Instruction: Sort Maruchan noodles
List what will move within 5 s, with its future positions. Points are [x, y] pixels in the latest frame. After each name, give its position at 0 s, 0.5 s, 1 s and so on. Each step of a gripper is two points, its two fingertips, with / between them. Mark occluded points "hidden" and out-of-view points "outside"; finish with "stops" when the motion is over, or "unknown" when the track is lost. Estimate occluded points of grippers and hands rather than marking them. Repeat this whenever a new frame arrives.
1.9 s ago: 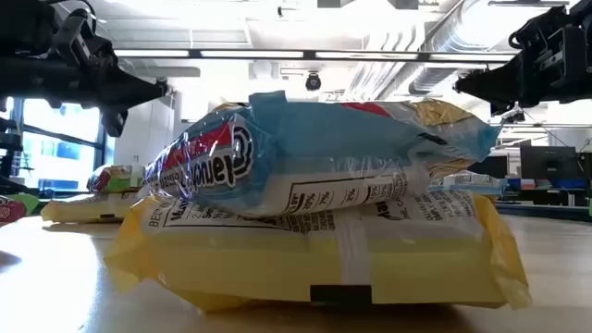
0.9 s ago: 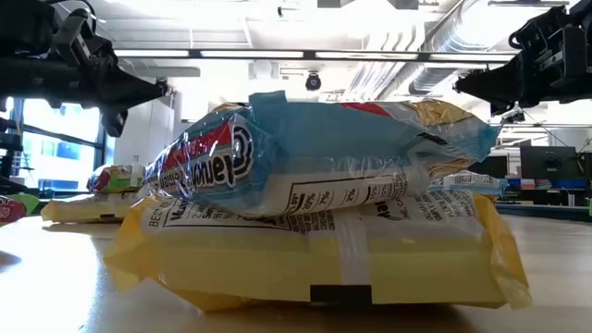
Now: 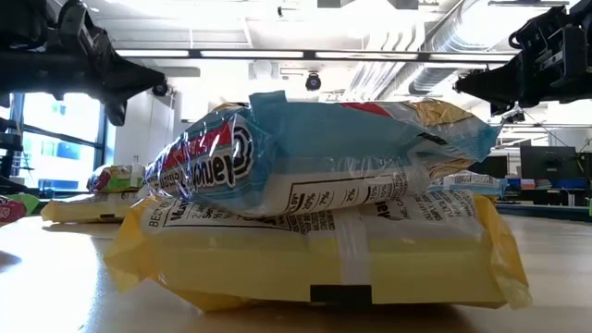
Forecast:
green and pink noodle packet: [125, 179] [125, 179] [125, 179] [126, 180] [127, 184] [126, 184] [127, 172] [131, 159] [134, 180] [140, 192] [147, 199]
robot's left gripper: [164, 77]/[164, 77] [165, 100]/[165, 100] [165, 130]/[162, 128] [140, 146]/[133, 148] [127, 177]/[119, 186] [122, 175]/[121, 175] [125, 147]/[125, 147] [138, 123]/[138, 123] [164, 93]/[164, 93] [167, 114]/[167, 112] [187, 175]/[186, 172]

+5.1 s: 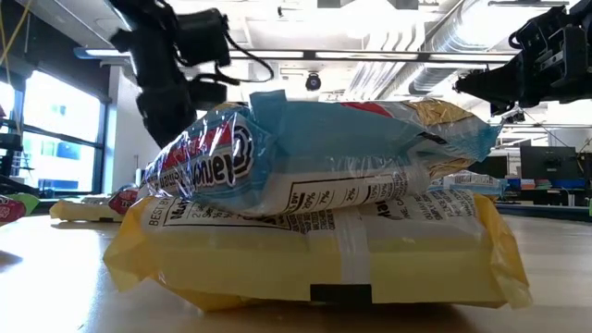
green and pink noodle packet: [148, 201] [147, 201] [147, 201] [151, 198] [171, 180] [197, 157] [213, 145] [226, 138] [239, 130] stops
robot's left gripper: [191, 182]/[189, 180] [188, 211]/[181, 204] [177, 208]/[176, 207] [189, 191]/[189, 191] [205, 175]/[205, 175] [213, 124]/[213, 124] [228, 112]/[228, 112] [243, 102]/[243, 102] [253, 96]/[253, 96] stops
robot's right gripper: [457, 85]/[457, 85] [457, 85]/[457, 85] [457, 85]/[457, 85] [457, 85]/[457, 85] [457, 85]/[457, 85] [457, 85]/[457, 85] [453, 75]/[453, 75] [432, 97]/[430, 103] [396, 89]/[391, 111] [330, 103]/[325, 125] [284, 110]/[278, 133]

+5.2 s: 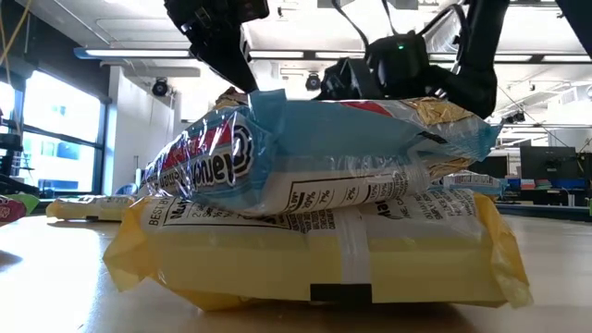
green and pink noodle packet: [241, 132] hidden hidden hidden hidden [193, 158] [226, 120] [237, 96] [240, 79] hidden hidden
robot's left gripper: [258, 96]/[258, 96] [252, 81]/[252, 81] [240, 141]/[242, 136] [263, 191]/[270, 194] [234, 208]/[234, 208] [226, 133]/[226, 133] [238, 78]/[238, 78] [250, 61]/[250, 61] [250, 42]/[250, 42] [218, 40]/[219, 38] [217, 66]/[217, 66]
robot's right gripper: [273, 125]/[270, 145] [272, 138]/[271, 140] [303, 143]/[303, 145] [336, 144]/[336, 145] [337, 130]/[337, 131] [329, 124]/[326, 127] [278, 126]/[269, 138] [260, 87]/[244, 101] [255, 96]/[248, 103] [265, 98]/[261, 104] [338, 108]/[336, 109]

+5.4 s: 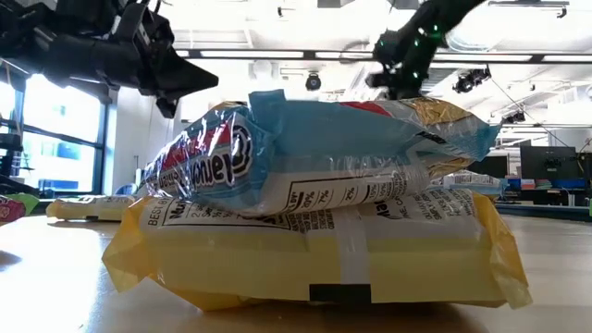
robot's right gripper: [390, 137]/[388, 136] [402, 159]/[400, 158] [405, 169]/[403, 168] [408, 160]/[405, 159] [408, 162]/[405, 161] [405, 169]/[404, 168] [397, 155]/[396, 154] [404, 166]/[403, 166] [408, 163]/[407, 163] [406, 172]/[405, 172] [409, 169]/[408, 169]

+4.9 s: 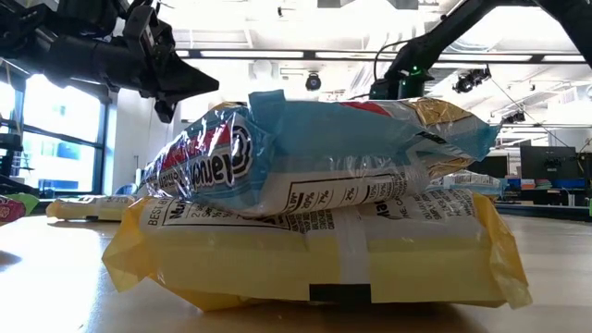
robot's right gripper: [407, 170]/[405, 170] [414, 169]/[412, 168] [417, 177]/[415, 176] [413, 186]/[411, 186] [400, 187]/[397, 185] [405, 188]/[404, 186] [406, 185]/[405, 182] [398, 172]/[397, 171] [393, 173]/[393, 173] [391, 174]/[390, 173] [392, 158]/[391, 157]

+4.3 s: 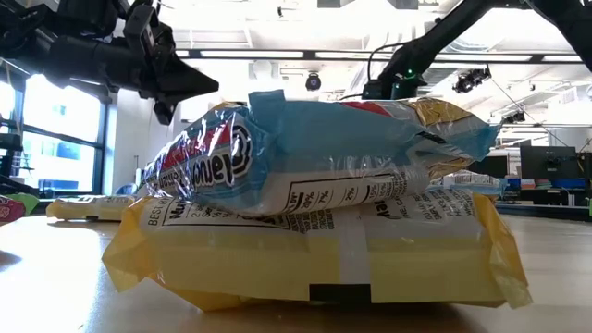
robot's left gripper: [218, 87]/[218, 87] [218, 90]/[218, 90] [222, 99]/[222, 99] [239, 97]/[239, 97] [243, 96]/[243, 96] [243, 98]/[243, 98] [237, 115]/[237, 115] [230, 135]/[230, 135] [223, 149]/[223, 149] [237, 123]/[237, 123] [262, 151]/[266, 152]
robot's right gripper: [391, 174]/[390, 173] [392, 168]/[392, 167] [383, 137]/[383, 137] [363, 126]/[363, 126] [360, 97]/[360, 97] [356, 92]/[356, 92] [350, 63]/[350, 63] [349, 57]/[349, 57] [346, 59]/[346, 59] [340, 50]/[340, 50] [338, 51]/[338, 51]

